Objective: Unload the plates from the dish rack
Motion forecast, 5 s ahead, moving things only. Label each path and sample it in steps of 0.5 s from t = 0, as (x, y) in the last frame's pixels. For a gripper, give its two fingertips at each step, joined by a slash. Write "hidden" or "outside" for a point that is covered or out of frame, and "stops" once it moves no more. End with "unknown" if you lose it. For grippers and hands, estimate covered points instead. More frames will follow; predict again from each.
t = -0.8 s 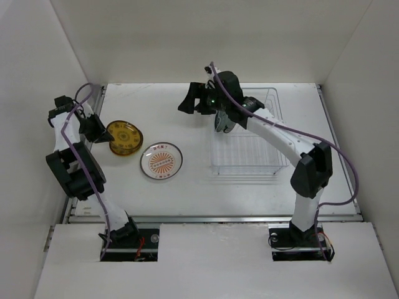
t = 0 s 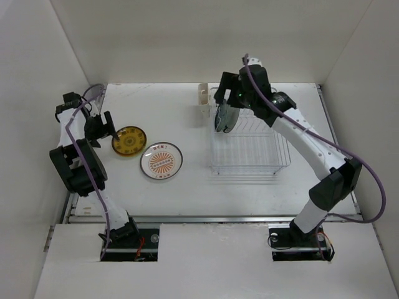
white plate with green rim: (232, 114) (232, 113) (235, 104) (222, 88) (201, 114) (179, 140) (161, 161) stops
small teal patterned plate: (221, 115) (221, 115) (221, 115) (221, 115) (221, 115) (221, 115) (221, 115) (221, 115) (222, 115) (227, 110) (212, 110)
robot's left gripper: (101, 146)/(118, 138) (92, 141)/(112, 135) (94, 145)/(114, 139) (95, 145)/(115, 139) (94, 146)/(115, 140) (94, 146)/(115, 140) (94, 146)/(115, 140) (94, 147)/(115, 141) (95, 148)/(116, 142) (96, 149)/(116, 142) (109, 142)/(129, 138)
robot's right gripper: (216, 95)/(236, 99) (236, 109)/(246, 111) (247, 105)/(247, 105) (227, 93)/(228, 93) (175, 153)/(175, 153) (171, 155)/(184, 152) (167, 161)/(180, 153) (186, 116)/(205, 112) (218, 108)/(233, 110) (233, 108)/(234, 108) (247, 87)/(248, 87)

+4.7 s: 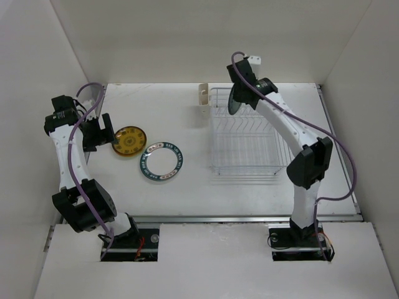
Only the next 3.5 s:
small teal patterned plate: (235, 98) (195, 120) (154, 141) (147, 142) (130, 136) (125, 138) (127, 140) (128, 140)
robot's left gripper: (97, 149)/(117, 142) (127, 137)/(144, 136) (127, 143)/(144, 143) (139, 144)/(141, 144) (118, 138)/(119, 137) (113, 143)/(116, 140) (105, 149)/(121, 141) (45, 141)/(73, 128)
robot's right gripper: (243, 95)/(245, 96) (202, 102)/(204, 102) (161, 137)/(162, 137) (160, 139)/(161, 139) (154, 136)/(166, 134) (171, 117)/(186, 116) (185, 110)/(204, 109) (273, 96)/(298, 106)

